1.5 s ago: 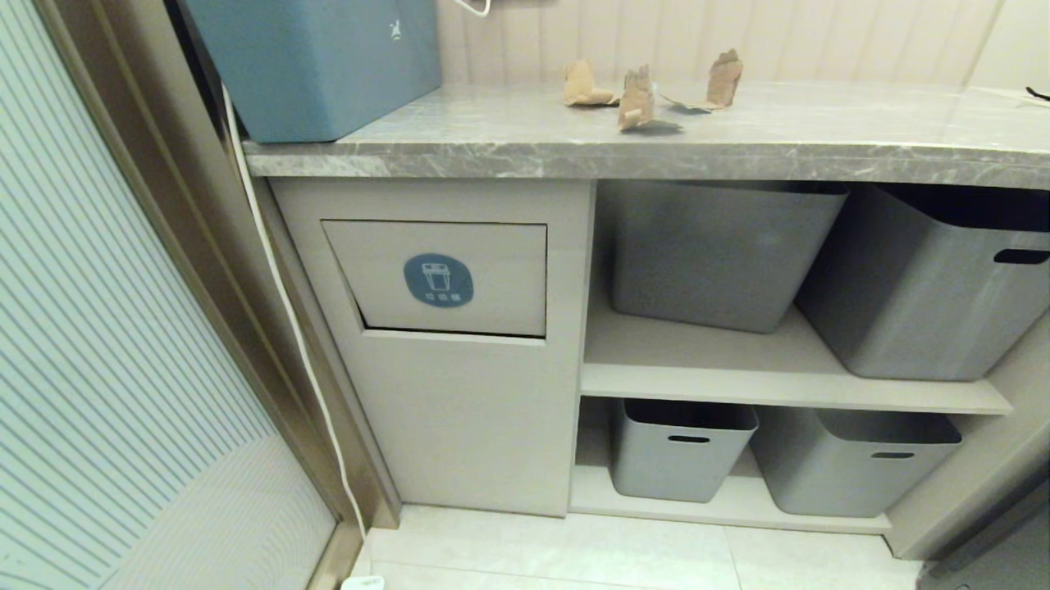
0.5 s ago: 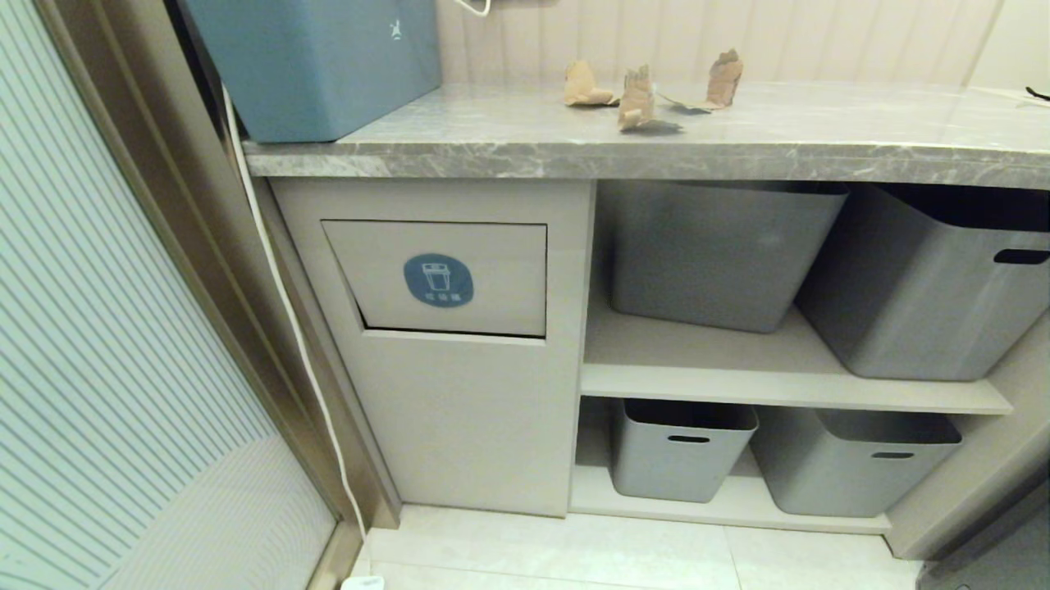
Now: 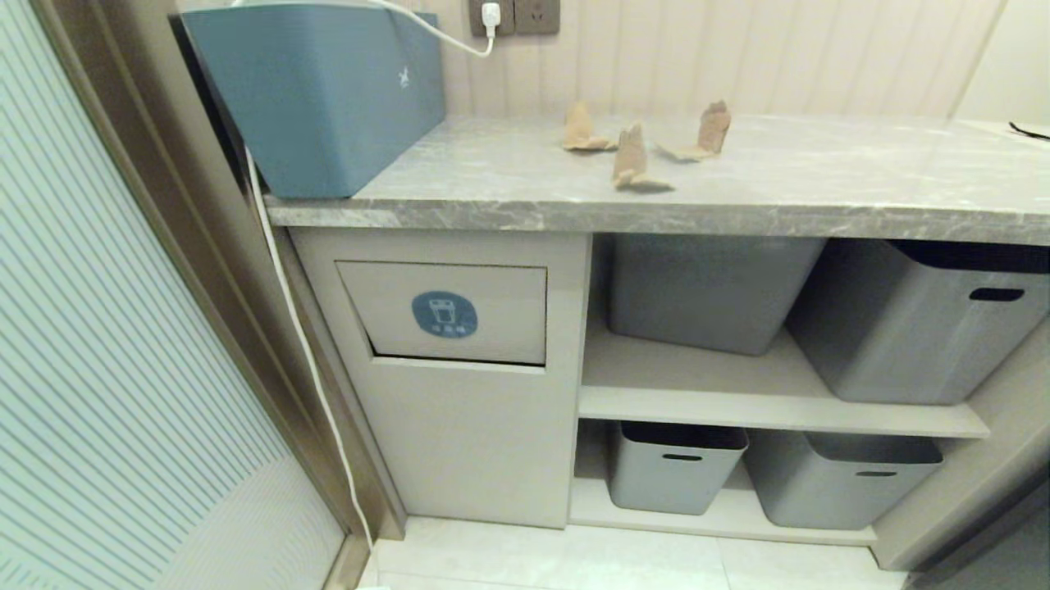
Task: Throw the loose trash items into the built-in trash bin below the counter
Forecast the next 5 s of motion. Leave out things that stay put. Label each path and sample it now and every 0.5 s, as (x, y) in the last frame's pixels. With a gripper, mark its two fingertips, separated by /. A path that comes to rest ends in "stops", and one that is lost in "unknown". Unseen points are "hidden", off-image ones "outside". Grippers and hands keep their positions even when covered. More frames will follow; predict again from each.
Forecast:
cardboard scrap with blue tape: (635, 164) (628, 222) (621, 276) (618, 306) (615, 336) (597, 353) (563, 353) (530, 357) (528, 397) (528, 433) (528, 433)
plain brown cardboard scrap: (584, 131) (583, 179) (582, 225) (582, 251) (581, 278) (568, 292) (541, 293) (515, 295) (513, 321) (510, 343) (510, 343)
trash bin flap with blue label: (446, 313) (453, 348) (460, 381) (464, 401) (467, 421) (456, 431) (428, 431) (401, 434) (389, 472) (376, 506) (376, 506)

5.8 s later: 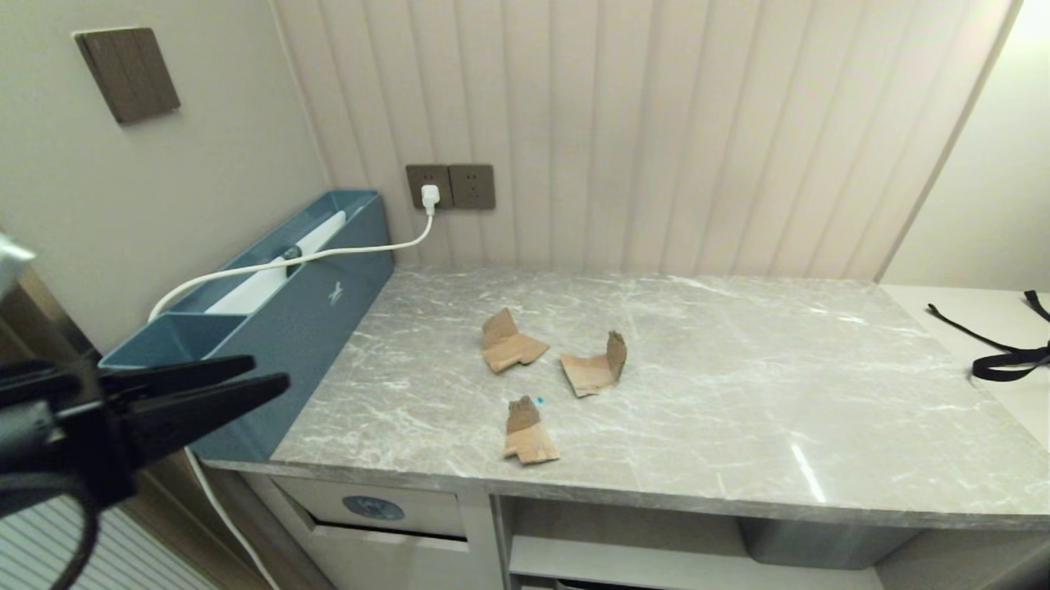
cardboard scrap with blue tape: (528, 433) (528, 433) (528, 433) (528, 433) (528, 433) (528, 422) (501, 393) (396, 442) (278, 504) (169, 564) (192, 563)
plain brown cardboard scrap: (510, 343) (510, 343) (510, 343) (510, 343) (510, 343) (510, 343) (510, 343) (508, 316) (506, 285) (503, 252) (497, 199)
trash bin flap with blue label: (376, 506) (376, 506) (376, 506) (376, 506) (376, 506) (376, 506) (376, 506) (367, 489) (356, 468) (345, 447) (326, 411)
robot's left gripper: (248, 348)/(287, 367) (439, 383)/(484, 420) (497, 372)/(547, 409) (499, 389)/(548, 426) (514, 395)/(539, 414) (529, 400)/(530, 401) (501, 366)/(502, 367) (343, 390)/(344, 391) (188, 418)/(191, 419) (131, 537)/(134, 537) (160, 549)/(163, 549)

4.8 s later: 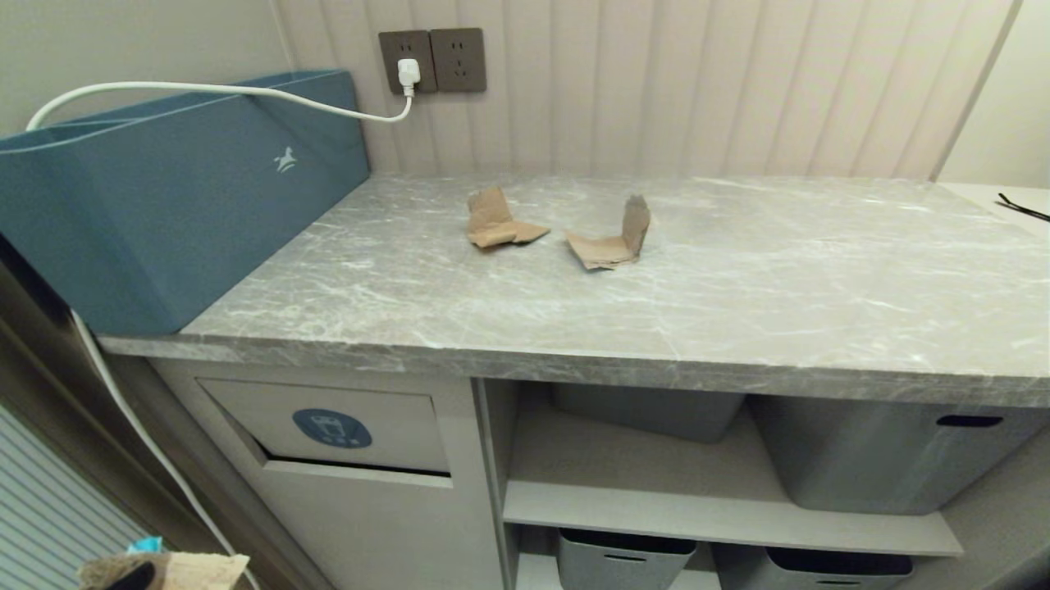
cardboard scrap with blue tape: (171, 577) (227, 538) (307, 452) (336, 411) (342, 370) (347, 365) (365, 374) (371, 370) hidden hidden hidden
plain brown cardboard scrap: (499, 223) (493, 163) (487, 107) stops
trash bin flap with blue label: (335, 426) (314, 389) (294, 352) (294, 349) (297, 329) (303, 313) (303, 311) (300, 327) (295, 344) stops
robot's left gripper: (139, 552)/(142, 553) (210, 501)/(212, 501) (289, 427)/(291, 427) (321, 383)/(323, 383) (323, 351)/(325, 351) (325, 325)/(327, 325) (320, 332)/(349, 324) (307, 362)/(356, 349) (275, 377)/(312, 368) (196, 366)/(198, 366) (188, 422)/(191, 422)

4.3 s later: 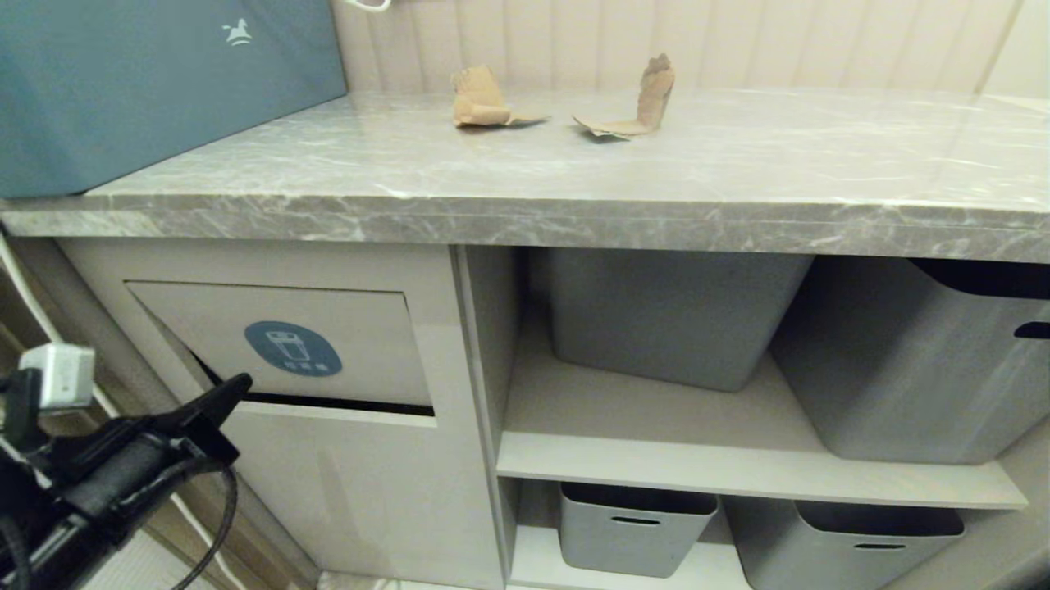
plain brown cardboard scrap: (487, 102) (487, 102) (487, 102) (488, 105) (488, 112) (489, 118) (494, 164) (499, 219) (505, 274) (509, 317) (510, 344)
trash bin flap with blue label: (294, 347) (294, 347) (294, 347) (295, 350) (297, 354) (300, 358) (315, 388) (333, 425) (351, 462) (367, 488) (376, 507)
robot's left gripper: (241, 372)/(243, 372) (178, 388)/(180, 388) (201, 522)/(204, 522) outside outside outside outside stops

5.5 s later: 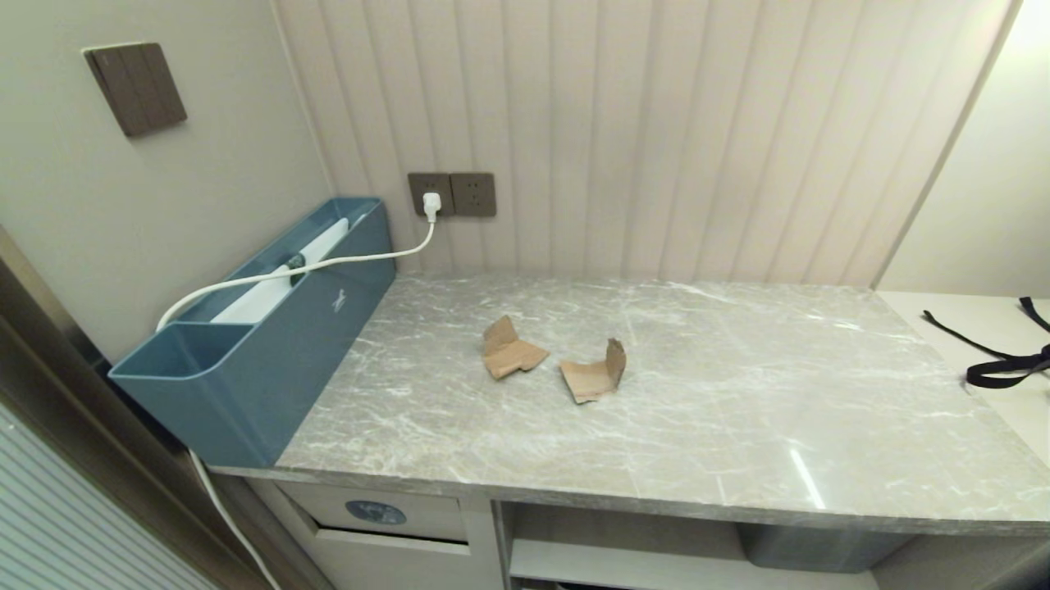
robot's left gripper: outside outside outside (36, 520)/(66, 532) (262, 379)/(311, 388) (356, 346)/(409, 335) (423, 319)/(480, 315) (453, 299)/(505, 297) (464, 316)/(515, 315) (492, 319)/(529, 321) (510, 321)/(512, 321)

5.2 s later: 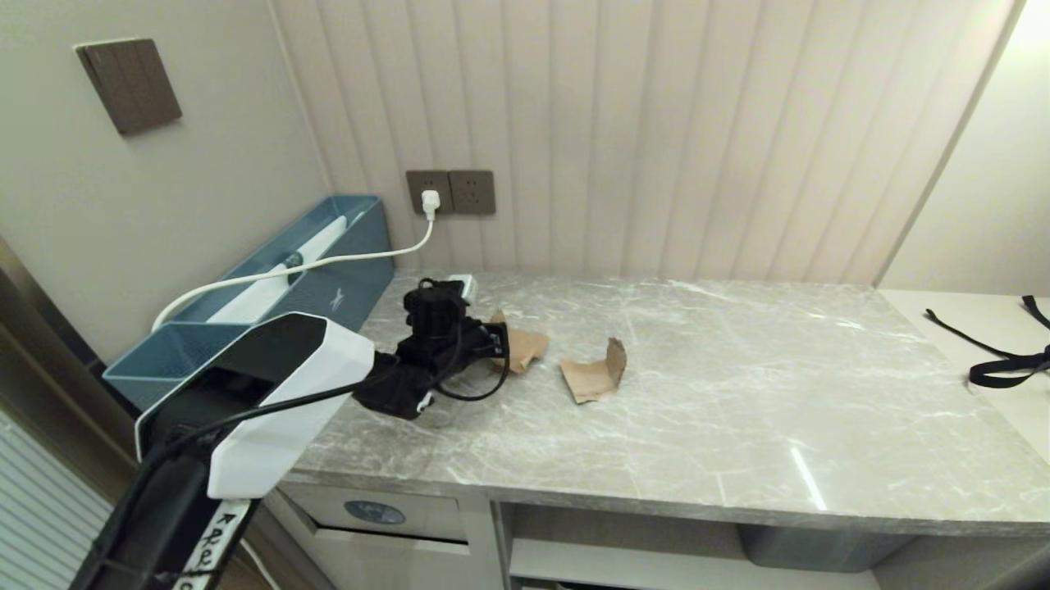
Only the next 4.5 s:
plain brown cardboard scrap: (514, 344) (498, 324) (369, 373) (278, 461) (243, 496) (220, 516) (201, 535) (209, 556) (197, 579) hidden
trash bin flap with blue label: (377, 511) (377, 511) (377, 511) (377, 511) (369, 497) (360, 478) (349, 458) (333, 424) (313, 386) (298, 358)
robot's left gripper: (508, 318)/(509, 318) (491, 293)/(492, 293) (363, 318)/(365, 318) (235, 401)/(238, 402) (261, 446)/(263, 447) (179, 511)/(182, 511) (171, 479)/(174, 480) (180, 507)/(182, 508) (177, 557)/(179, 558) outside

